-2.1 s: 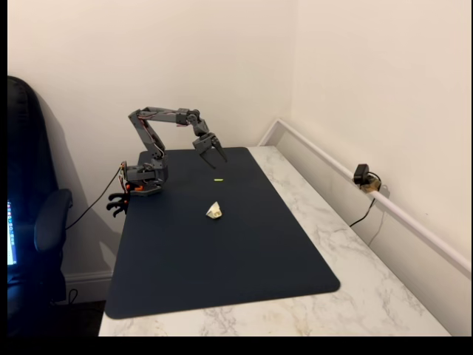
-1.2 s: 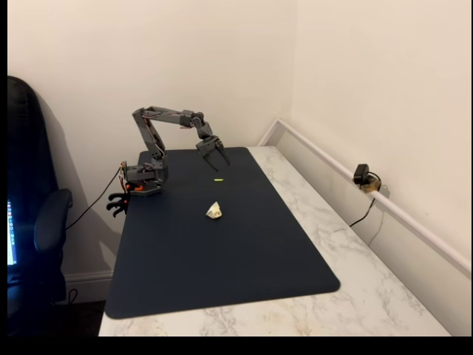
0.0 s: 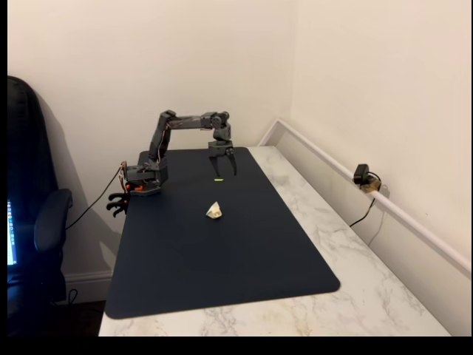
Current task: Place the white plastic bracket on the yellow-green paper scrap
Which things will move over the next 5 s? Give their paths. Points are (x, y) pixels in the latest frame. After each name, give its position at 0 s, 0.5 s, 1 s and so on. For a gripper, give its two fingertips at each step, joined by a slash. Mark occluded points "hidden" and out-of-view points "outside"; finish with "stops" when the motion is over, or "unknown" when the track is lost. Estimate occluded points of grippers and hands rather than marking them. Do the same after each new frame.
grey robot gripper: (220, 177)/(235, 175) (217, 187)/(237, 183) (208, 197)/(230, 194) (202, 204)/(224, 202) (204, 210)/(226, 207) (205, 215)/(226, 212) (205, 216)/(219, 214) (205, 216)/(221, 213) (205, 217)/(225, 214) (205, 219)/(225, 216) (205, 221)/(224, 219)

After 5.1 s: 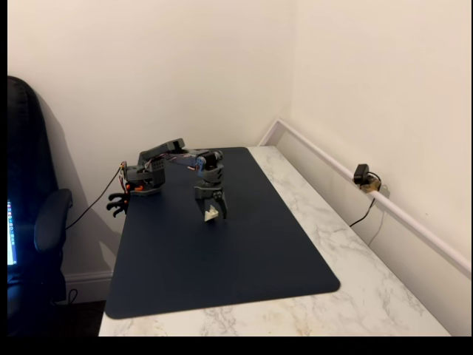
white plastic bracket: (211, 214) (205, 214) (207, 201) (215, 177) (210, 171) (207, 167) (209, 168) (212, 172) (216, 176) stops
grey robot gripper: (205, 221)/(224, 219) (205, 220)/(211, 217) (208, 206)/(213, 204) (215, 179)/(220, 178) (209, 173)/(213, 171) (204, 170)/(208, 167) (206, 171)/(210, 167) (209, 174)/(214, 170) (213, 177)/(217, 173) (215, 174)/(222, 171) (216, 169)/(228, 166)

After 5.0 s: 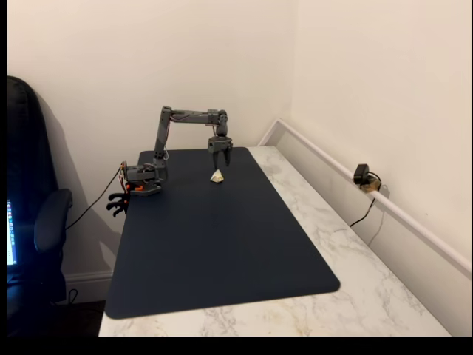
grey robot gripper: (216, 169)/(228, 166) (206, 171)/(214, 169) (198, 174)/(201, 172) (193, 180)/(196, 177) (194, 183)/(198, 182) (194, 186)/(197, 184) (195, 186)/(199, 184) stops

